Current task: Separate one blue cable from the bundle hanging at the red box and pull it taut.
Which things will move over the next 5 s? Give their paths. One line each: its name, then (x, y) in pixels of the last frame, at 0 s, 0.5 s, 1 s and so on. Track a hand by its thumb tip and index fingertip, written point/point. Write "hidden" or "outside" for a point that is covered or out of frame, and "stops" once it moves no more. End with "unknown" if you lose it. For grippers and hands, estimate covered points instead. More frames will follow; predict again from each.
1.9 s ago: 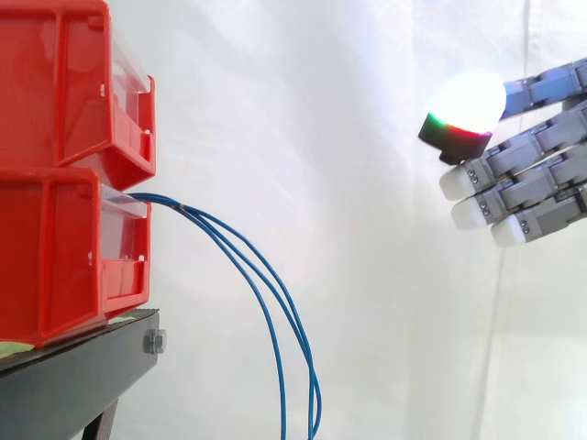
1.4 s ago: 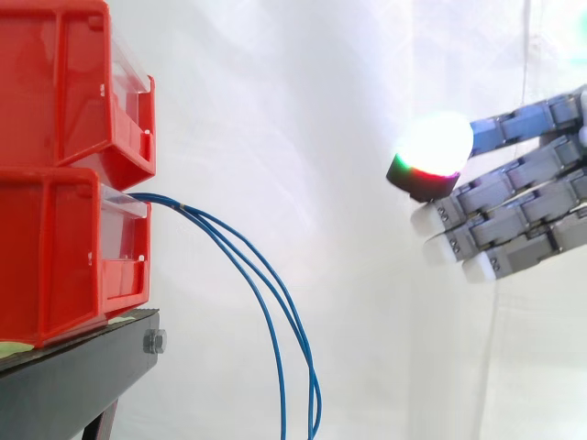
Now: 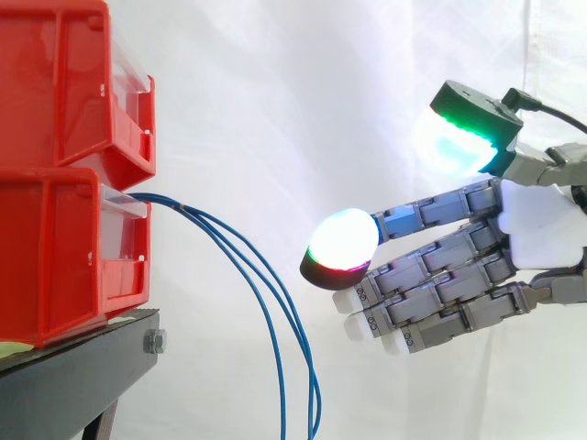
five-fingered robot hand: (429, 147)/(330, 238) (400, 212)/(308, 299) (370, 234)/(280, 319) (366, 230)/(276, 313) (366, 233)/(274, 314) (367, 237)/(271, 315) (363, 238)/(265, 313) (352, 234)/(252, 308) (337, 239)/(235, 310) (312, 254)/(211, 323) (302, 232)/(196, 306)

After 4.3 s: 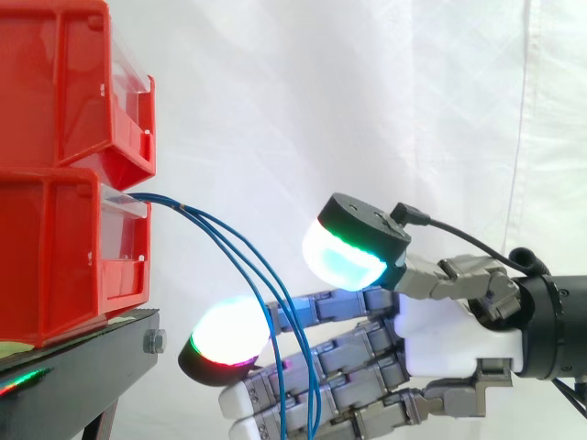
blue cable: (274, 274) (274, 274) (274, 274) (274, 274) (279, 270) (282, 269) (304, 253) (320, 233) (312, 234) (308, 235) (308, 237)
blue cable: (251, 283) (251, 283) (251, 283) (255, 282) (267, 277) (266, 276) (294, 258) (308, 236) (304, 237) stops
blue cable with yellow tag: (264, 278) (264, 278) (264, 278) (265, 278) (272, 274) (273, 272) (299, 258) (314, 232) (309, 235) (306, 237) (306, 239)
five-fingered robot hand: (316, 261)/(215, 330) (306, 242)/(205, 313) (295, 218)/(183, 295) (300, 231)/(203, 299) (294, 211)/(209, 273) (283, 201)/(207, 271) (280, 215)/(241, 258) (271, 181)/(238, 225) (270, 190)/(235, 220) (272, 196)/(237, 220) (284, 207)/(246, 227)

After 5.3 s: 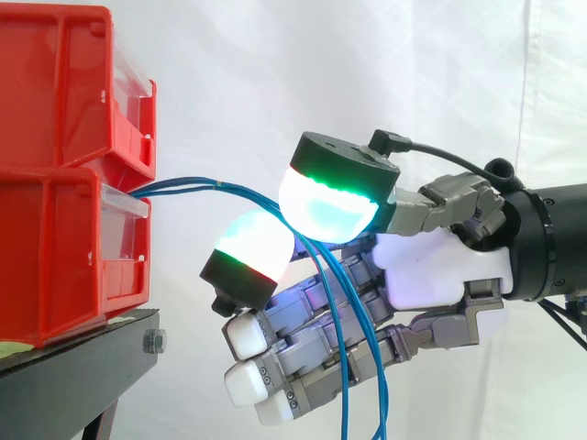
blue cable: (309, 238) (309, 238) (311, 238) (313, 238) (315, 238) (312, 244) (308, 251) (305, 257) (308, 253) (311, 250) (316, 251)
blue cable: (300, 239) (299, 239) (300, 240) (300, 242) (301, 243) (299, 247) (298, 251) (296, 256) (297, 255) (298, 254) (303, 250)
blue cable with yellow tag: (306, 240) (306, 240) (307, 240) (308, 240) (308, 240) (305, 245) (303, 250) (300, 255) (302, 253) (304, 251) (306, 249)
five-fingered robot hand: (293, 215)/(252, 232) (293, 215)/(254, 232) (287, 205)/(251, 233) (281, 194)/(249, 234) (275, 183)/(246, 236) (276, 193)/(253, 246) (278, 203)/(260, 256) (279, 213)/(268, 266) (290, 226)/(269, 260) (301, 240)/(271, 254) (316, 234)/(272, 253)

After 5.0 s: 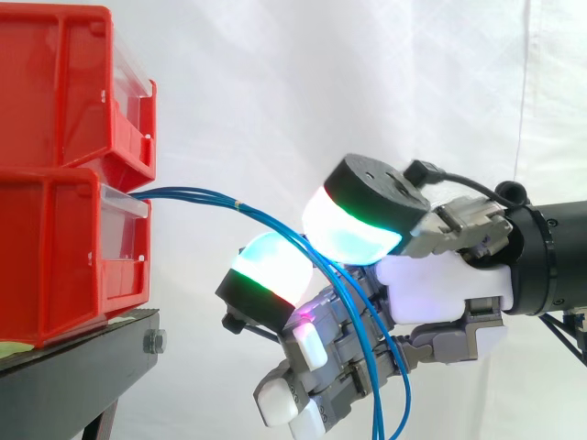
blue cable: (316, 251) (322, 247) (324, 243) (325, 244) (323, 247) (321, 247) (318, 247) (316, 251) (317, 254) (313, 255) (304, 258)
blue cable: (303, 250) (307, 244) (306, 247) (305, 250) (304, 252) (301, 254) (296, 257) (292, 260) (293, 262) (293, 261) (282, 267)
five-fingered robot hand: (316, 234)/(272, 253) (291, 217)/(278, 248) (309, 239)/(280, 246) (299, 219)/(280, 246) (288, 208)/(279, 248) (304, 234)/(278, 250) (305, 238)/(277, 251) (280, 214)/(276, 255) (288, 224)/(277, 256) (297, 230)/(277, 254) (293, 240)/(270, 261)

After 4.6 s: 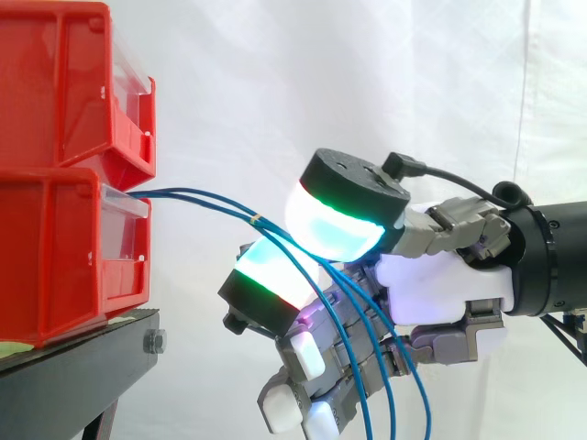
blue cable: (313, 255) (301, 259) (290, 263) (282, 265) (277, 268) (273, 272) (278, 273) (284, 274) (293, 266) stops
blue cable: (293, 261) (279, 269) (265, 277) (256, 281) (250, 284) (243, 287) (244, 286) (249, 285) (261, 280) (264, 280) (267, 280)
blue cable with yellow tag: (306, 251) (294, 254) (282, 257) (274, 259) (270, 264) (268, 269) (271, 270) (278, 271) (287, 266) (287, 268) (286, 271)
five-fingered robot hand: (299, 231)/(277, 254) (292, 242)/(268, 262) (285, 253)/(259, 271) (278, 245)/(254, 278) (276, 242)/(252, 284) (276, 250)/(249, 289) (276, 240)/(251, 289) (280, 250)/(254, 285) (280, 226)/(262, 278) (284, 229)/(265, 277) (287, 232)/(267, 276)

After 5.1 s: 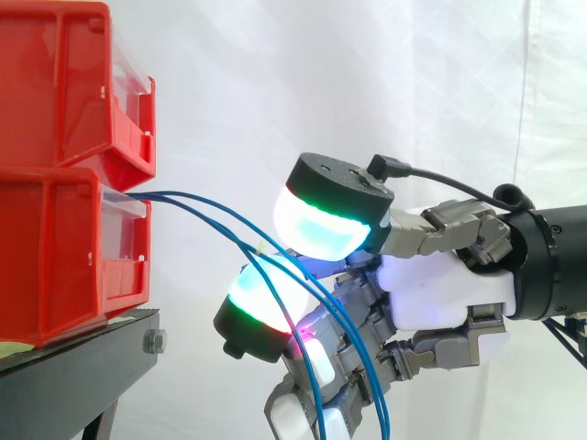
blue cable: (296, 262) (299, 264) (302, 267) (305, 269) (299, 262) (289, 273) (288, 281) (295, 284) (304, 283) (315, 270) (352, 232)
blue cable: (268, 280) (269, 278) (270, 277) (272, 277) (269, 275) (254, 282) (247, 285) (247, 284) (247, 282) (236, 282) (238, 279)
blue cable with yellow tag: (286, 271) (255, 282) (224, 292) (197, 301) (199, 301) (201, 303) (199, 302) (199, 302) (198, 302) (194, 302) (200, 304)
five-fingered robot hand: (288, 233)/(268, 276) (284, 237)/(270, 277) (281, 241)/(273, 278) (280, 246)/(275, 279) (285, 236)/(274, 278) (269, 247)/(265, 288) (274, 260)/(261, 292) (275, 263)/(261, 291) (274, 259)/(261, 287) (285, 246)/(274, 277) (343, 217)/(338, 248)

